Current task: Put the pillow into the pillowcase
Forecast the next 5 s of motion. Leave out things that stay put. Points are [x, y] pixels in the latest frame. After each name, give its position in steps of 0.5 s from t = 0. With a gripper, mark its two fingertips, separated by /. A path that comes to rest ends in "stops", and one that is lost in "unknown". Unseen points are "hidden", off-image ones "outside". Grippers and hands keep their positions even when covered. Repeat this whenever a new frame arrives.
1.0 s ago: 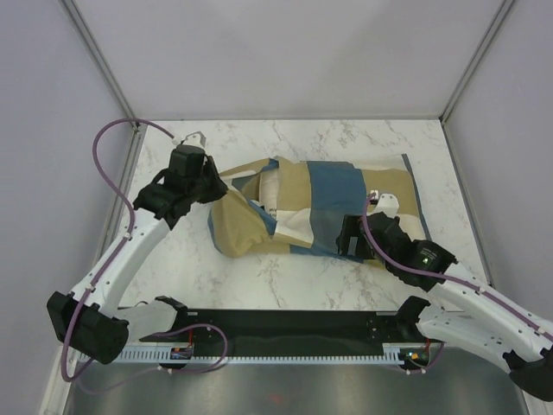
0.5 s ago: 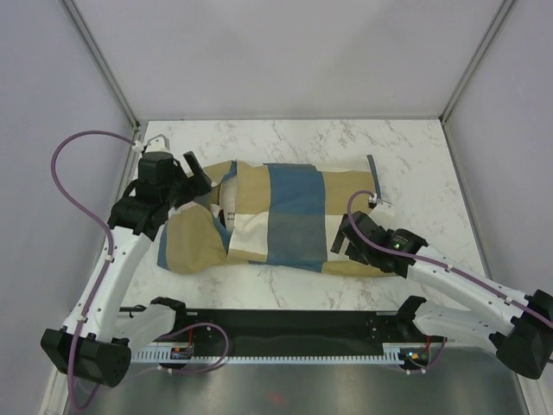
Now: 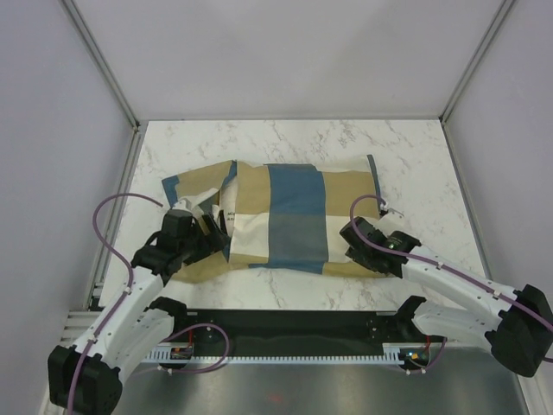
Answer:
blue, tan and cream checked pillowcase: [276, 216] [272, 223] [264, 235] [267, 231] [266, 229] [254, 231] [249, 243] [272, 207] [273, 183] [272, 177] [272, 177]
robot's left gripper: [204, 251]/[227, 240] [214, 226]/[214, 226] [203, 199]/[203, 199] [207, 206]/[207, 206] [207, 210]/[207, 210] [198, 210]/[198, 210] [167, 200]/[167, 200] [228, 180]/[228, 180] [198, 111]/[226, 96] [195, 185]/[222, 174] [190, 189]/[217, 182]
robot's right gripper: [354, 252]/[365, 258] [372, 231]/[372, 231] [348, 199]/[377, 210] [346, 257]/[376, 266] [338, 286]/[353, 289] [352, 238]/[352, 238] [388, 202]/[388, 202] [386, 166]/[386, 166] [381, 126]/[408, 143] [385, 183]/[403, 197] [375, 174]/[394, 191]

